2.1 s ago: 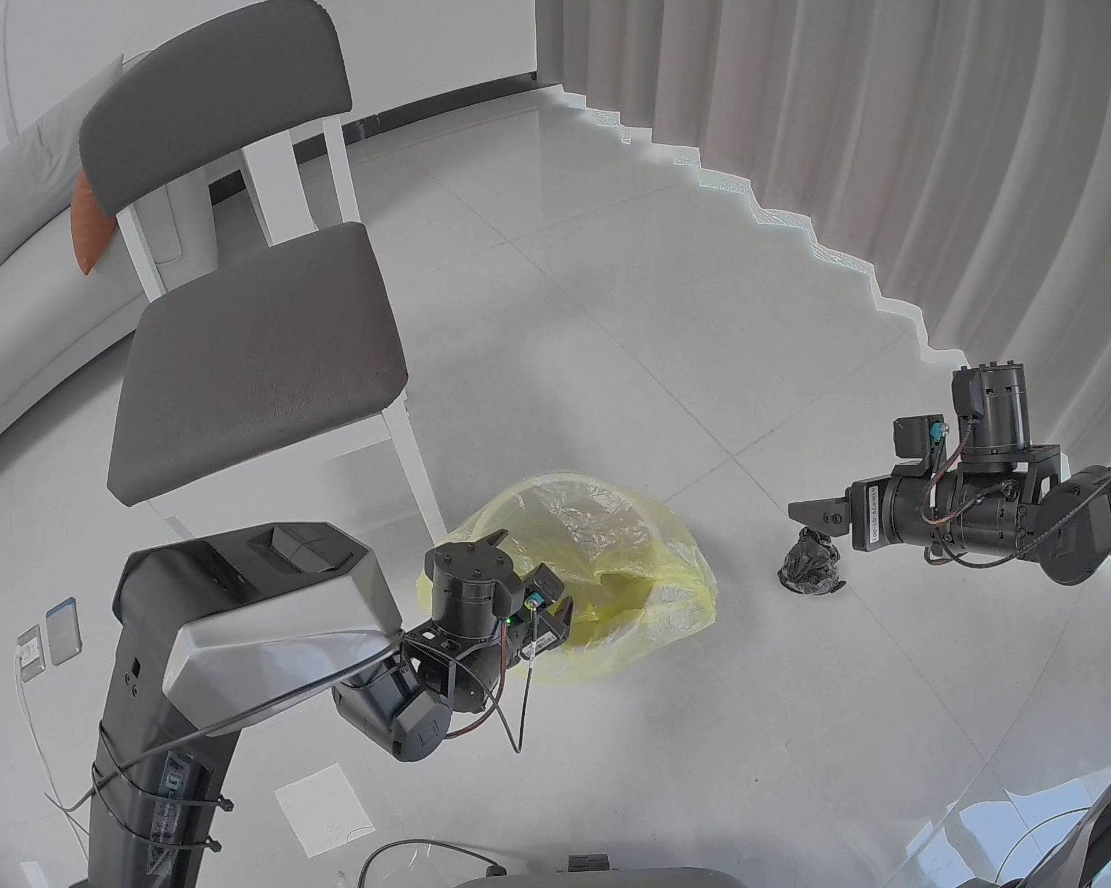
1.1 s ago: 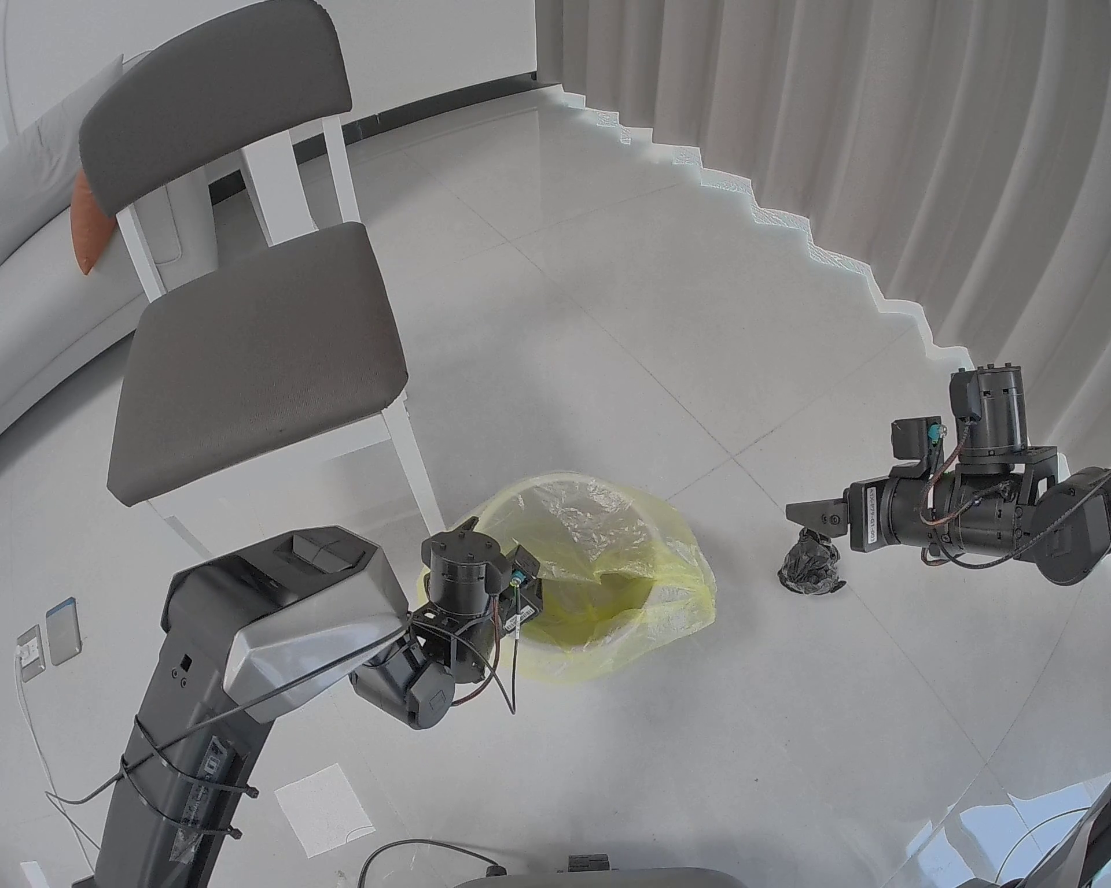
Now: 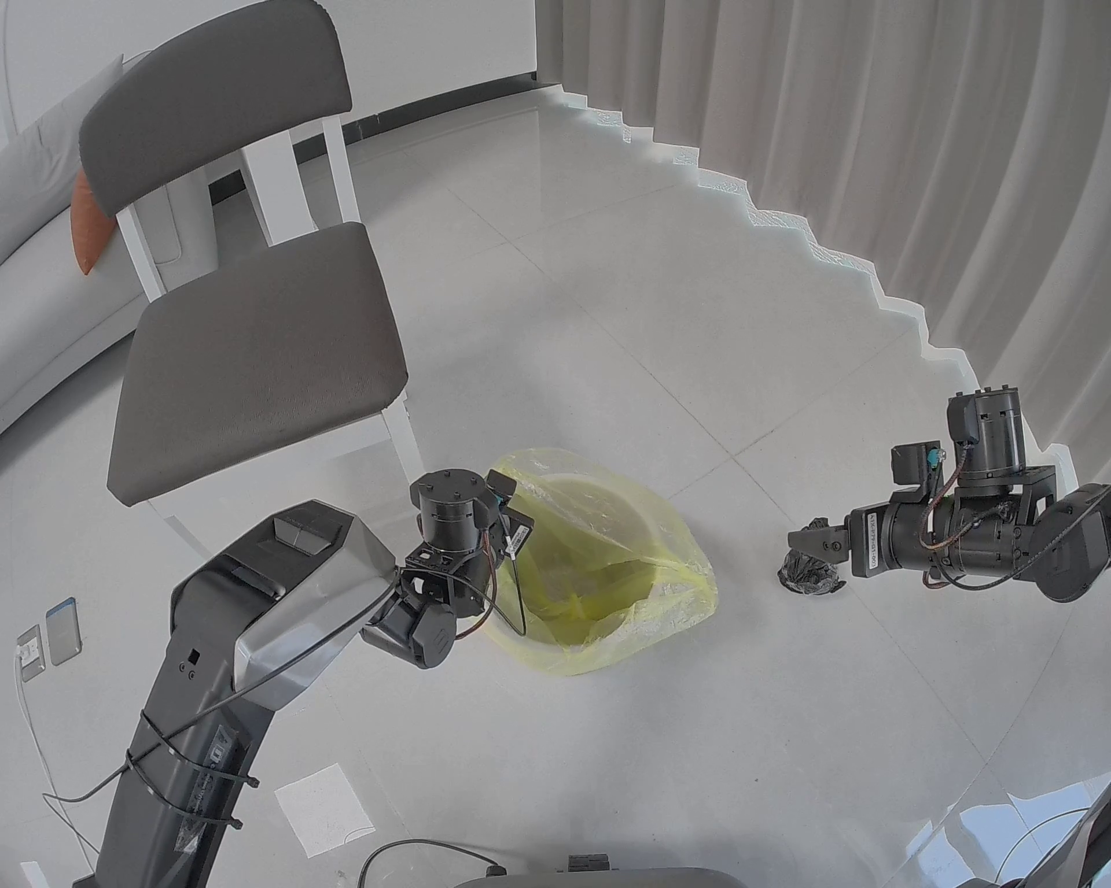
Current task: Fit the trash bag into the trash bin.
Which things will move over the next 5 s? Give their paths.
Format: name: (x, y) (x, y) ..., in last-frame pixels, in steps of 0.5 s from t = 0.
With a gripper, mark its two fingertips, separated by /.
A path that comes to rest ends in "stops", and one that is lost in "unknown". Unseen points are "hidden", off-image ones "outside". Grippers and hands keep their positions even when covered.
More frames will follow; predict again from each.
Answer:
yellow trash bag: (580, 564) (578, 558) (576, 552) (574, 556) (572, 560) (571, 562) (570, 563) (570, 563) (569, 578) (567, 601) (566, 624)
white trash bin: (569, 569) (569, 569) (569, 569) (569, 569) (569, 569) (569, 569) (569, 569) (569, 569) (569, 583) (568, 607) (568, 631)
crumpled black bag: (811, 560) (811, 560) (811, 560) (811, 560) (811, 560) (811, 560) (811, 560) (811, 560) (813, 572) (817, 592) (821, 612)
robot's left gripper: (493, 481)/(496, 483) (475, 459)/(479, 461) (492, 455)/(496, 456) (457, 446)/(518, 470) (430, 467)/(501, 493) (421, 459)/(499, 483) (414, 442)/(500, 465) (405, 429)/(498, 455) (430, 446)/(521, 486) (409, 441)/(502, 471) (409, 442)/(504, 471)
robot's right gripper: (793, 535)/(862, 520) (793, 543)/(862, 527) (792, 548)/(860, 532) (792, 551)/(860, 535) (787, 542)/(855, 526) (725, 487)/(791, 482) (648, 473)/(716, 469) (614, 493)/(686, 482) (623, 504)/(697, 492) (634, 503)/(709, 491) (635, 520)/(709, 500)

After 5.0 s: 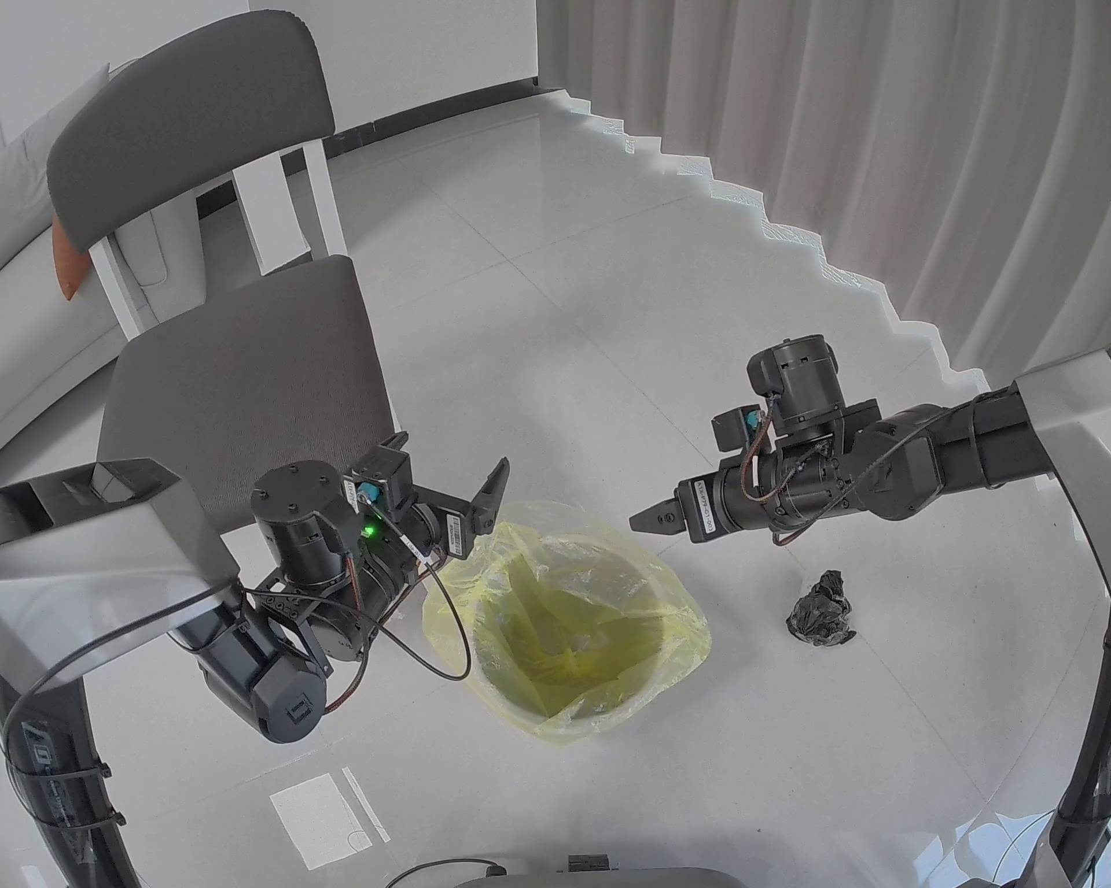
yellow trash bag: (566, 624) (566, 624) (566, 623) (566, 621) (566, 621) (566, 621) (566, 622) (565, 620) (566, 621) (562, 626) (547, 642)
white trash bin: (568, 631) (568, 631) (568, 631) (568, 631) (568, 631) (568, 631) (568, 631) (568, 631) (568, 631) (563, 634) (547, 647)
robot's left gripper: (409, 442)/(504, 471) (391, 443)/(489, 468) (343, 427)/(439, 445) (308, 419)/(404, 431) (310, 422)/(406, 435) (308, 422)/(404, 434) (298, 432)/(394, 443) (282, 439)/(379, 450) stops
robot's right gripper: (635, 520)/(709, 500) (618, 561)/(685, 511) (595, 597)/(654, 532) (585, 628)/(636, 560) (581, 624)/(629, 557) (611, 584)/(613, 581) (630, 535)/(632, 532) (636, 528)/(638, 525) (648, 534)/(651, 531) (640, 538)/(642, 535) (632, 547)/(689, 492)

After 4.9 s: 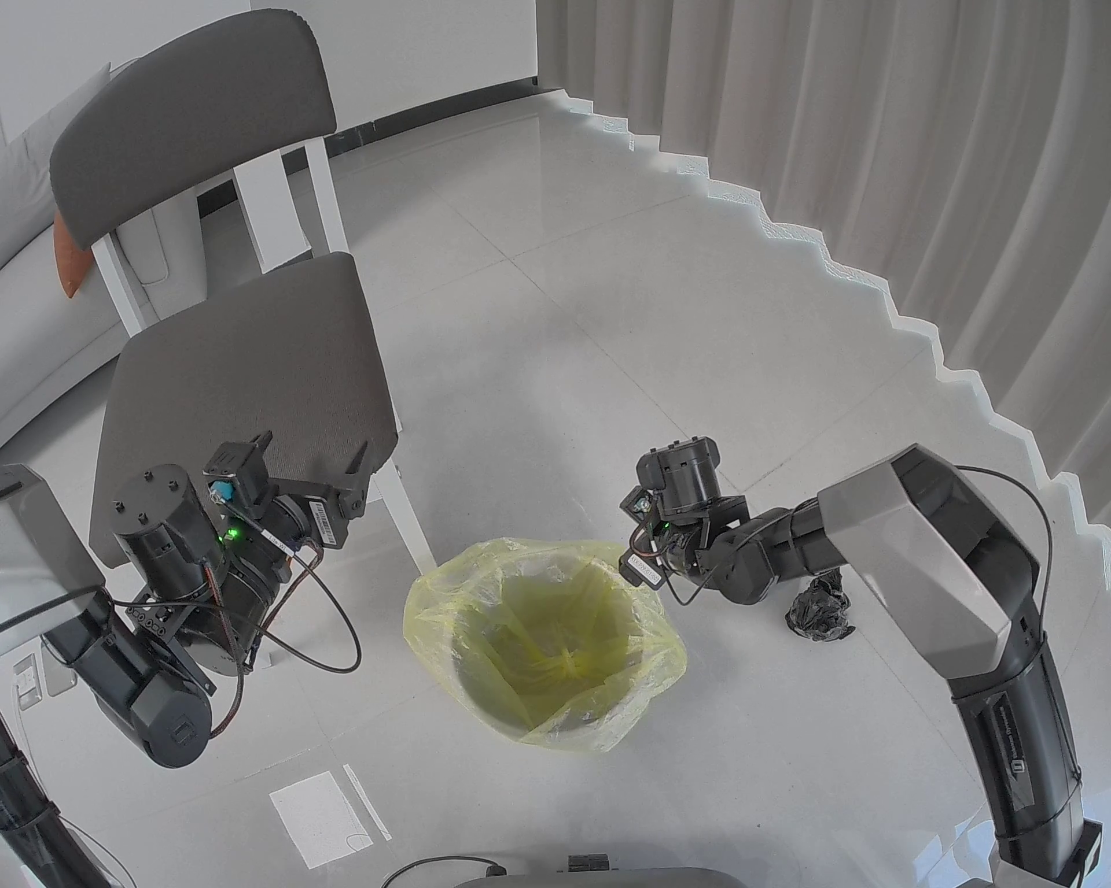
crumpled black bag: (819, 607) (819, 607) (819, 607) (819, 607) (819, 607) (819, 607) (762, 595) (690, 580) (618, 565) (595, 597) (573, 629)
robot's left gripper: (273, 439)/(369, 449) (277, 430)/(372, 436) (296, 442)/(393, 449) (306, 458)/(404, 467) (313, 461)/(409, 469) (314, 461)/(410, 469) (312, 458)/(409, 466) (301, 452)/(399, 459) (294, 439)/(398, 447) (278, 443)/(380, 446) (258, 432)/(359, 431)
robot's right gripper: (625, 555)/(678, 499) (688, 513)/(754, 472) (813, 531)/(875, 502) (809, 581)/(867, 555) (799, 592)/(854, 568) (819, 595)/(826, 592) (823, 585)/(826, 584) (783, 515)/(786, 513) (643, 547)/(647, 544) (549, 621)/(553, 617) (555, 629)/(558, 626)

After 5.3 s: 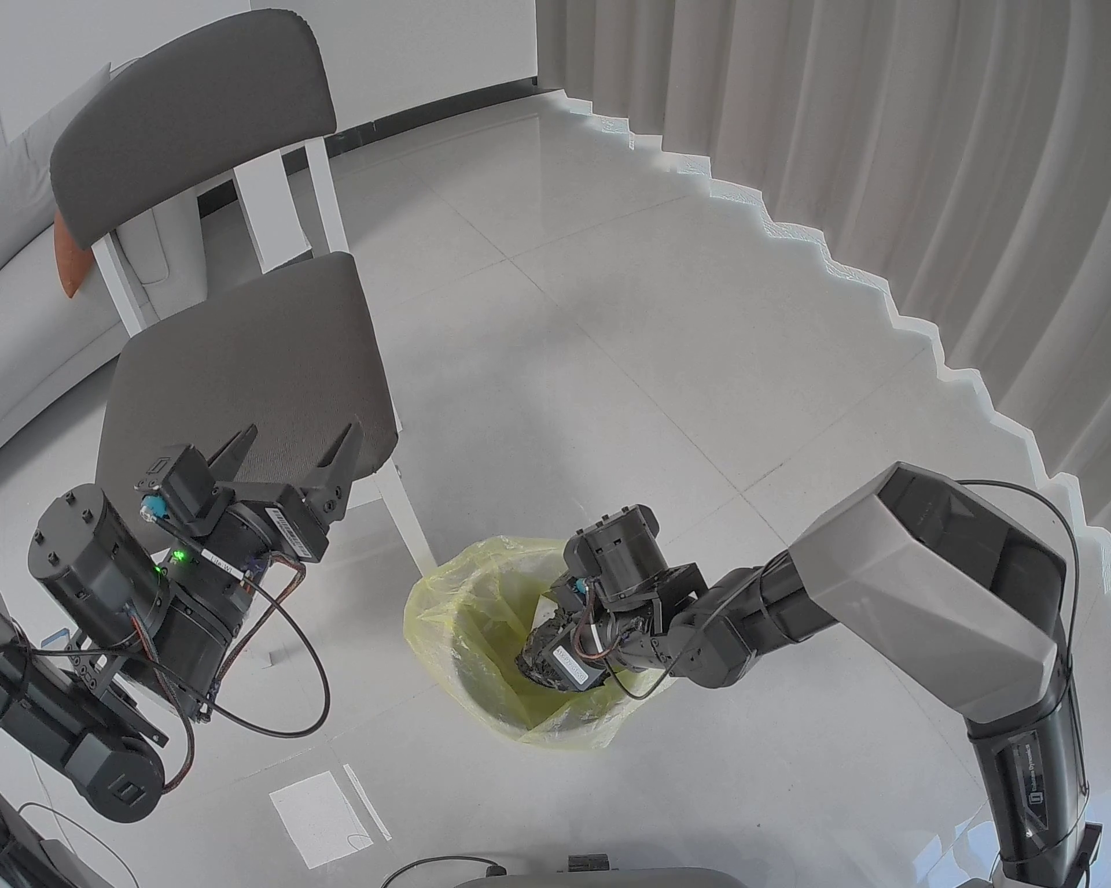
crumpled black bag: (559, 649) (554, 660) (550, 672) (545, 683) (545, 683) (545, 683) (542, 682) (530, 676) stops
robot's left gripper: (258, 434)/(358, 432) (260, 431)/(360, 429) (256, 433)/(356, 431) (261, 447)/(360, 446) (331, 469)/(429, 475) (412, 556)/(491, 574) (383, 587)/(456, 604) (384, 585)/(456, 600) (364, 569)/(437, 578) (360, 576)/(431, 588) (350, 576)/(421, 587)
robot's right gripper: (563, 632)/(566, 629) (560, 637)/(563, 635) (534, 662)/(590, 615) (536, 646)/(598, 596) (585, 558)/(658, 510) (704, 485)/(784, 447) (717, 484)/(797, 447) (714, 513)/(792, 474) (701, 546)/(777, 505) (655, 598)/(728, 553) (646, 601)/(716, 559)

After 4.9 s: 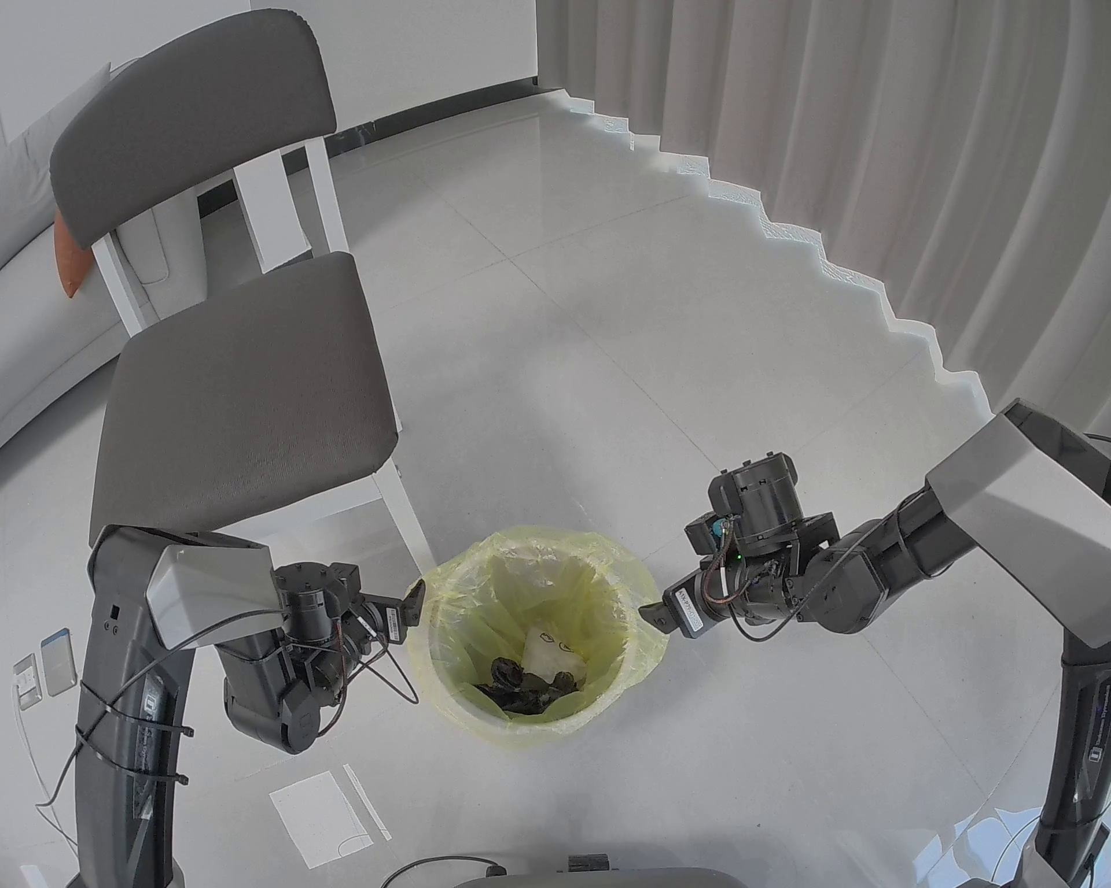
robot's left gripper: (352, 577)/(422, 588) (339, 566)/(413, 575) (339, 547)/(414, 552) (361, 528)/(438, 538) (306, 440)/(393, 451) (137, 434)/(208, 446) outside/(35, 636) (34, 707)/(110, 748) (50, 745)/(124, 768) stops
robot's right gripper: (645, 606)/(715, 563) (641, 605)/(707, 566) (649, 623)/(710, 585) (672, 615)/(734, 577) (777, 489)/(854, 458) (996, 467)/(1061, 456) (1087, 644)/outside (1067, 723)/outside (1042, 754)/(1096, 710) (1065, 726)/outside (1046, 747)/(1107, 703)

